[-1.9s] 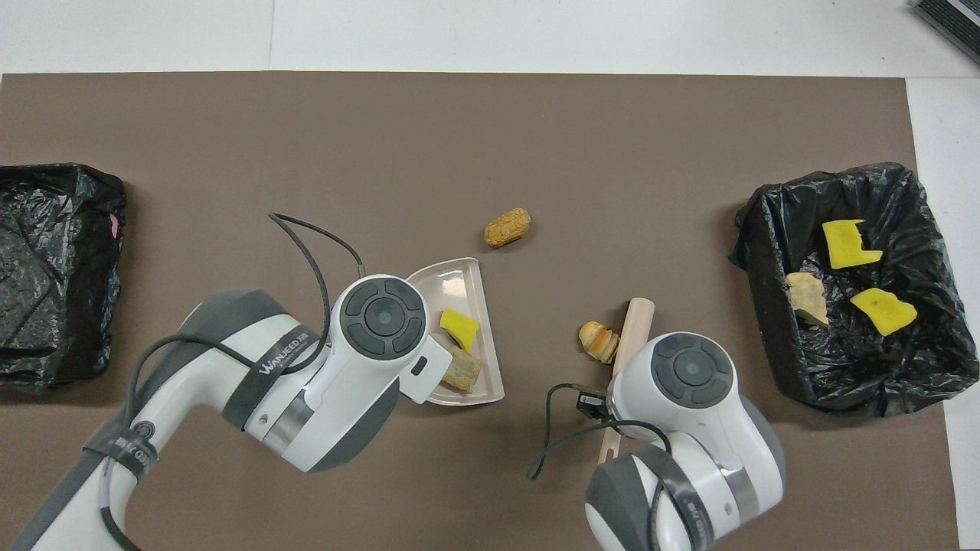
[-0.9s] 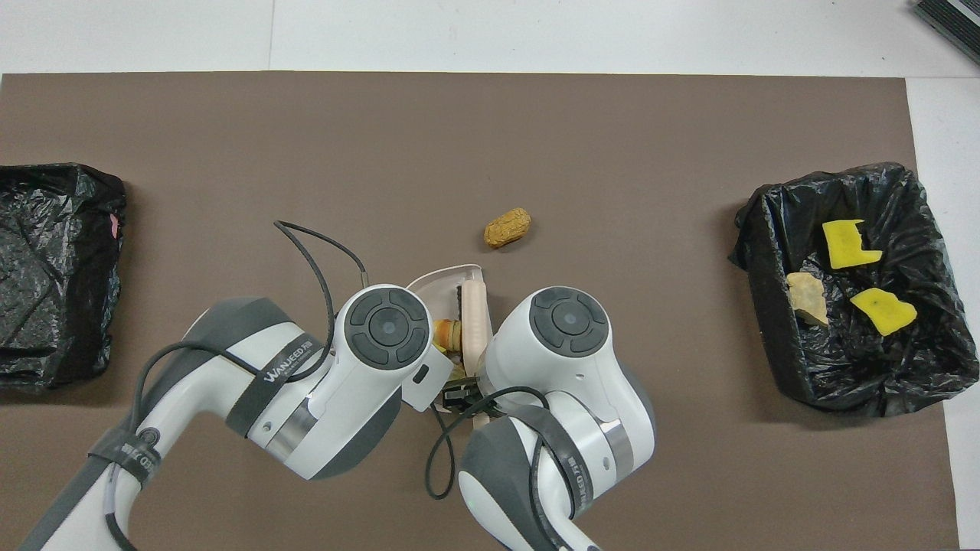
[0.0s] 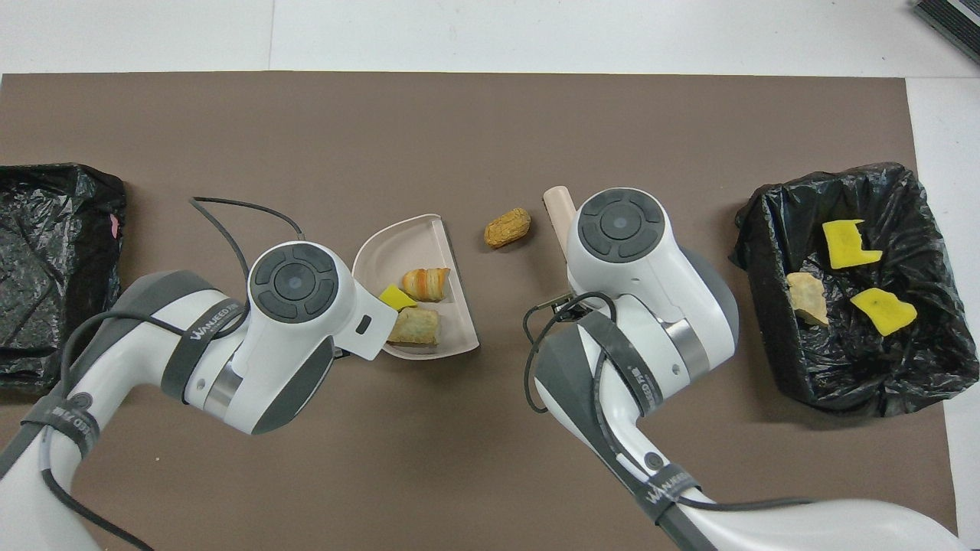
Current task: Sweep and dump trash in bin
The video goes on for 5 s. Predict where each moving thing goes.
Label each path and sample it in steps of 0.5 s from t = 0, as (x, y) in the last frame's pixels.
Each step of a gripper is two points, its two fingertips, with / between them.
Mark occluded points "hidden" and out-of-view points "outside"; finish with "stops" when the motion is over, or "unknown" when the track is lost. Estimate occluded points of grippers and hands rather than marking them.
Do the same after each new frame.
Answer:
beige dustpan: (397, 294) (384, 288) (381, 288) (371, 289) (368, 291) (361, 289) (343, 285) (202, 261) (36, 253) (23, 253) hidden
beige hand brush: (582, 269) (516, 283) (473, 300) (450, 340) (461, 349) (492, 358) (485, 387) (450, 469) (452, 477) stops
small striped croissant: (426, 283) (417, 279) (404, 286) (394, 292) (398, 289) (390, 289) (374, 286) (234, 261) (59, 253) (46, 253) hidden
golden brown nugget: (507, 228) (464, 249) (435, 271) (421, 303) (420, 314) (412, 313) (394, 311) (255, 290) (83, 283) (55, 291) (14, 309)
yellow sponge scrap: (395, 298) (387, 294) (383, 297) (369, 300) (364, 294) (357, 293) (337, 289) (187, 264) (16, 262) (5, 260) hidden
pale bread chunk: (412, 326) (403, 320) (400, 324) (384, 329) (377, 328) (368, 325) (346, 320) (201, 302) (31, 302) (20, 303) hidden
robot's left gripper: (335, 320)/(329, 300) (326, 317)/(321, 298) (319, 318)/(314, 300) (310, 316)/(306, 296) (307, 314)/(303, 295) (297, 310)/(294, 291) (211, 287)/(209, 266) (69, 279)/(66, 257) outside outside outside
robot's right gripper: (607, 304)/(591, 310) (543, 313)/(529, 319) (474, 352)/(459, 357) (457, 390)/(441, 391) (477, 393)/(461, 393) (509, 402)/(492, 400) (464, 499)/(447, 499) (471, 515)/(436, 518) (513, 462)/(447, 465) (627, 334)/(557, 349) (771, 261)/(696, 274)

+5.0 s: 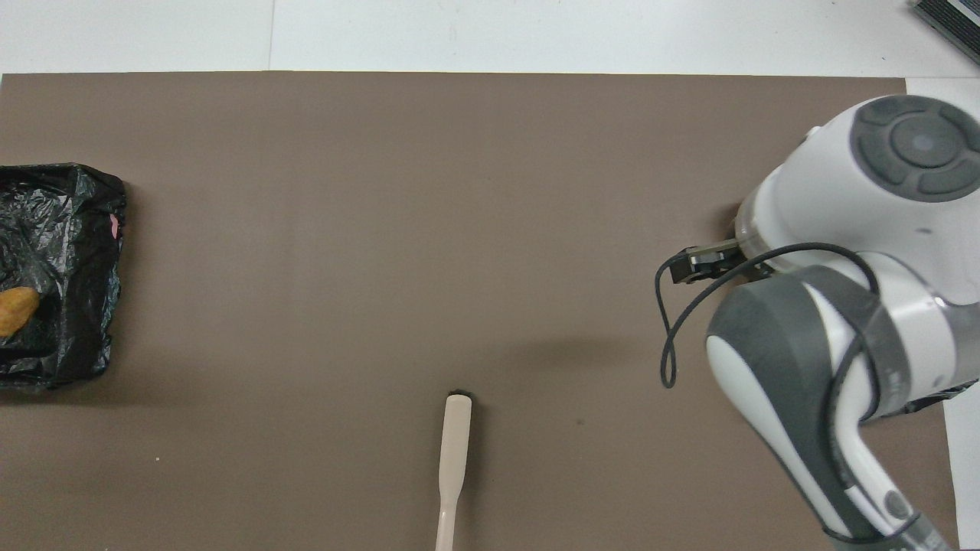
beige dustpan: hidden hidden hidden hidden hidden (257, 223) (340, 230) (424, 234) (441, 247) (450, 249) (450, 249)
small striped croissant: hidden (14, 281) (34, 274) (35, 274) (35, 274) hidden hidden (35, 274) (35, 274) (35, 274) hidden
golden brown nugget: (14, 309) (45, 317) (46, 318) (46, 318) (46, 318) (46, 318) (46, 318) (46, 318) (46, 318) (46, 318) hidden
pale bread chunk: hidden (10, 337) (26, 361) stops
robot's left gripper: outside outside outside outside outside (148, 266)/(130, 249) (344, 284)/(323, 279) (429, 282)/(408, 281) (461, 289)/(441, 289) (465, 282)/(412, 285) (321, 240)/(247, 242)
robot's right gripper: (773, 261)/(697, 273) (881, 240)/(798, 243) (945, 249)/(860, 248) (924, 267)/(841, 260) (930, 272)/(846, 264) stops

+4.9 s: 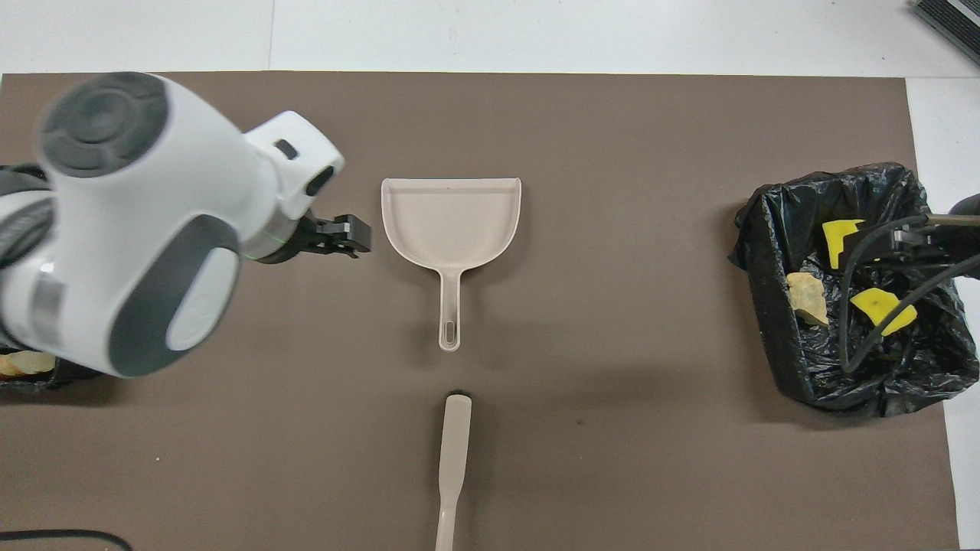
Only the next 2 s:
robot's left gripper: (354, 248)/(281, 251) (127, 247)/(42, 237) (46, 247)/outside (51, 266)/outside (50, 268)/outside

